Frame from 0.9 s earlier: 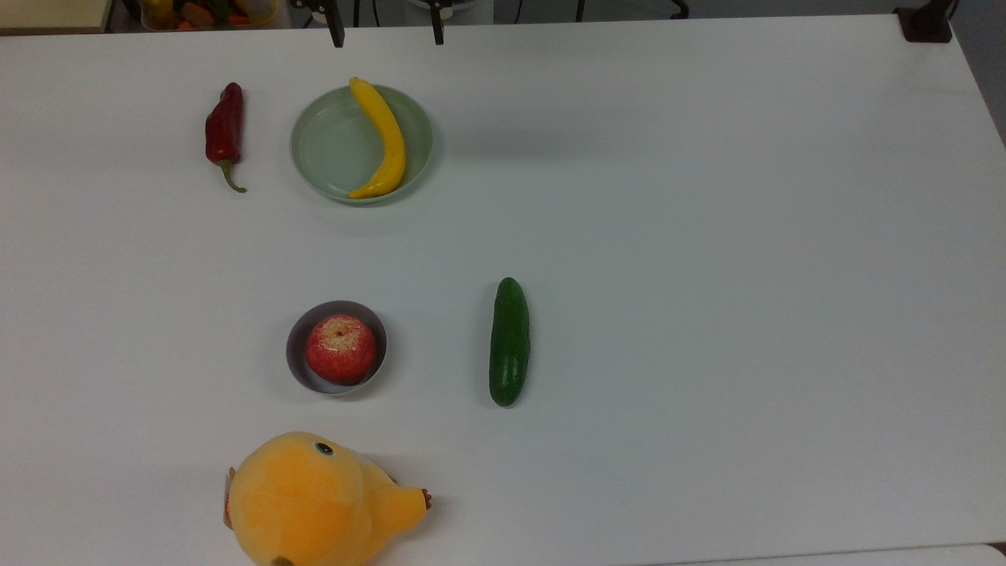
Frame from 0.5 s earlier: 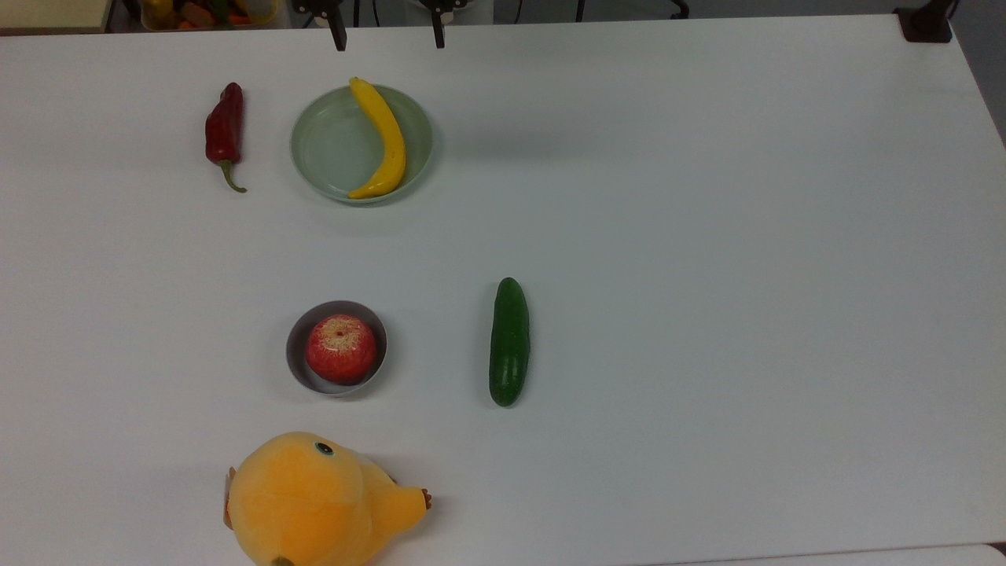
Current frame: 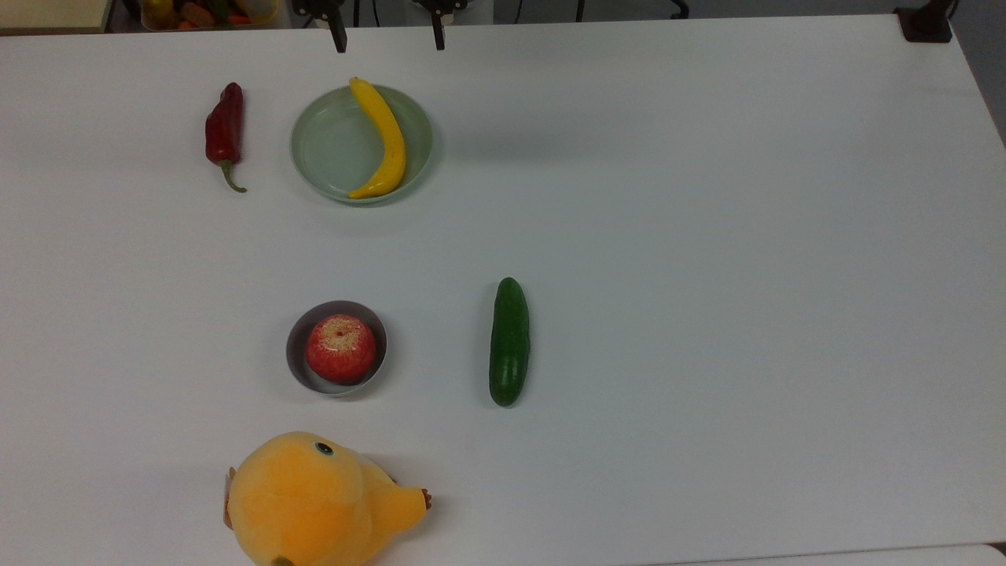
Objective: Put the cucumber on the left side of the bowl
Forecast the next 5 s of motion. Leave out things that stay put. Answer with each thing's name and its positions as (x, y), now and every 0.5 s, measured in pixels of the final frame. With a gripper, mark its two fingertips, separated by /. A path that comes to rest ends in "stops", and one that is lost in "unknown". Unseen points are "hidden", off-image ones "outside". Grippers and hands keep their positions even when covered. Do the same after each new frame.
green cucumber: (509, 341) (509, 341) (509, 341) (509, 341) (509, 341) (509, 341) (510, 341) (517, 345) (499, 347) (443, 340) (408, 324)
gripper: (348, 48)/(436, 46) (352, 58)/(440, 53) (349, 135)/(431, 121) (381, 217)/(460, 205) (478, 270)/(553, 262) (492, 306)/(563, 303) (484, 325)/(552, 323) (501, 331)/(534, 330) (491, 336)/(526, 336) (425, 317)/(462, 320) (387, 302)/(424, 300)

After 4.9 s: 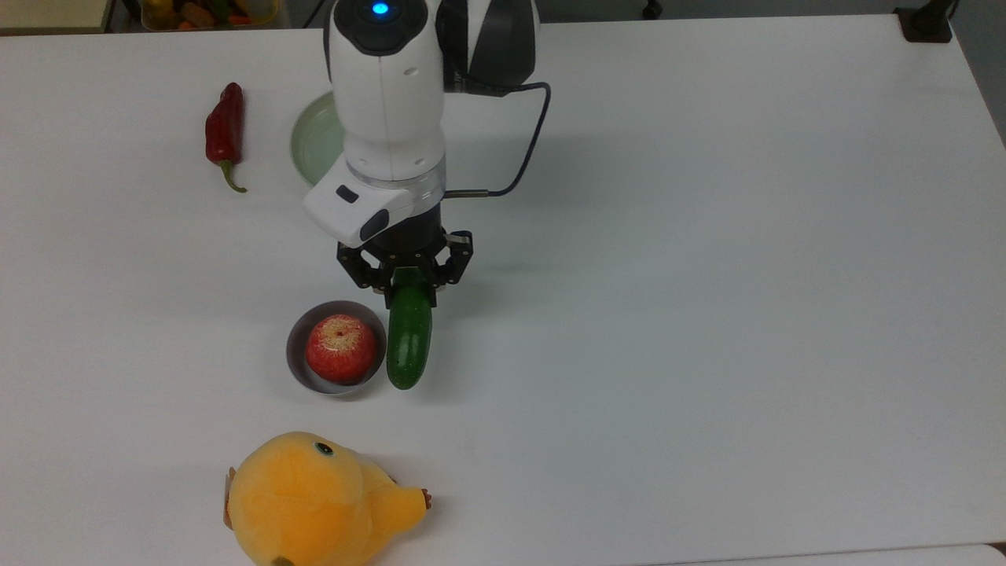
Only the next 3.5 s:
gripper: (394, 302)/(432, 301) (380, 305)/(417, 301) (387, 310)/(423, 305) (369, 307)/(440, 298) (362, 300)/(438, 291) (354, 198)/(437, 191) (350, 69)/(437, 61) (375, 32)/(460, 27)

